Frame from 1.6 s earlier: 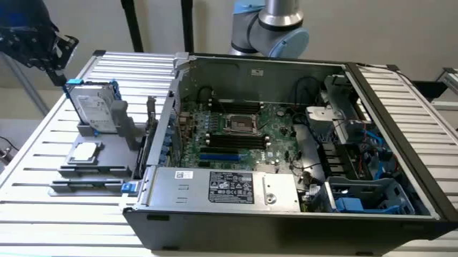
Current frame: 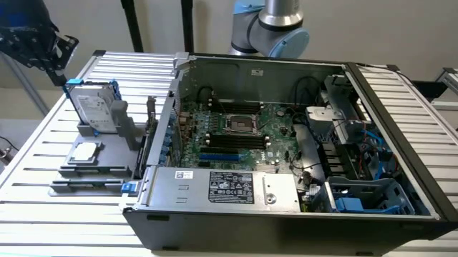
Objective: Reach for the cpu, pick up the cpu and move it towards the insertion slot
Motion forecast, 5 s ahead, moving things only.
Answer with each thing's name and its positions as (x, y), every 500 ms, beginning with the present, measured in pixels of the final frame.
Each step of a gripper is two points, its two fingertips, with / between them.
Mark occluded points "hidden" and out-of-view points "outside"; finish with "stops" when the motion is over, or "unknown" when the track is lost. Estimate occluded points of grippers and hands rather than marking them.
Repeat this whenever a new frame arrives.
black two-finger gripper: (57, 84)/(63, 81) (55, 88)/(61, 86) (53, 93)/(60, 90) (51, 96)/(59, 93) (49, 97)/(61, 94) (47, 98)/(62, 96) (45, 98)/(64, 97) (44, 101)/(68, 100) (43, 104)/(72, 103) (42, 107)/(76, 106) (44, 110)/(79, 109)

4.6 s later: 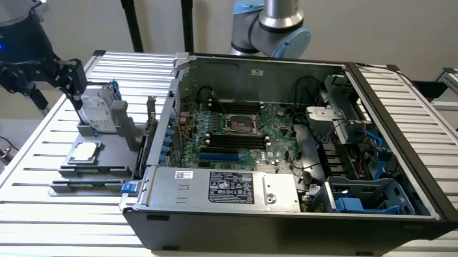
black two-finger gripper: (42, 107)/(77, 106) (44, 111)/(79, 110) (46, 114)/(81, 114) (48, 118)/(82, 117) (50, 121)/(84, 121) (51, 125)/(84, 125) (52, 129)/(85, 129) (54, 132)/(86, 132) (56, 135)/(88, 135) (58, 138)/(89, 138) (60, 140)/(91, 140)

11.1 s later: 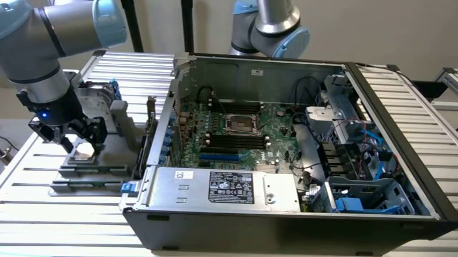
silver square CPU: (85, 151) (85, 151) (85, 151) (85, 151) (85, 151) (84, 150) (82, 146) (77, 140) (75, 134) (72, 127) (77, 119)
black two-finger gripper: (69, 151)/(98, 150) (69, 151)/(98, 150) (69, 151)/(99, 151) (71, 152)/(98, 151) (74, 152)/(96, 152) (73, 150)/(95, 150) (72, 147)/(93, 147) (67, 141)/(89, 141) (64, 134)/(87, 134) (61, 128)/(84, 128) (65, 119)/(90, 119)

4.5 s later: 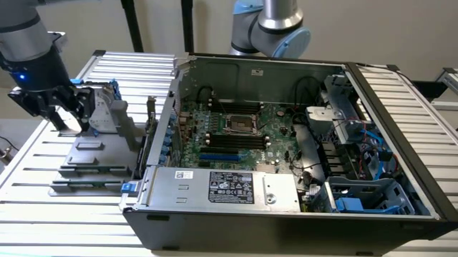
silver square CPU: (72, 127) (77, 119) (82, 110) (88, 102) (93, 93) (103, 88) (115, 84) (128, 83) (141, 81) (154, 80) (166, 79)
black two-finger gripper: (61, 128)/(84, 128) (65, 119)/(90, 119) (70, 110)/(96, 111) (75, 102)/(102, 102) (79, 93)/(108, 94) (89, 88)/(118, 89) (101, 83)/(130, 84) (114, 82)/(143, 84) (127, 81)/(156, 83) (140, 81)/(169, 82) (153, 80)/(181, 82)

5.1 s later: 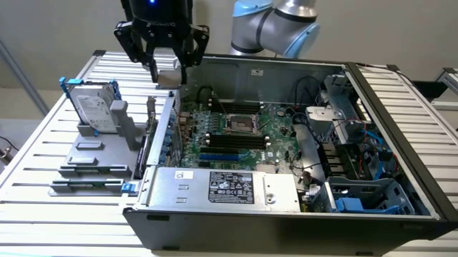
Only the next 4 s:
silver square CPU: (169, 79) (182, 80) (195, 80) (207, 79) (217, 76) (225, 73) (231, 69) (236, 66) (240, 66)
black two-finger gripper: (155, 80)/(184, 81) (168, 80)/(197, 82) (181, 81)/(209, 82) (193, 81)/(222, 82) (203, 78)/(231, 80) (211, 75)/(238, 76) (218, 71)/(244, 72) (223, 69)/(248, 70) (228, 69)/(252, 70)

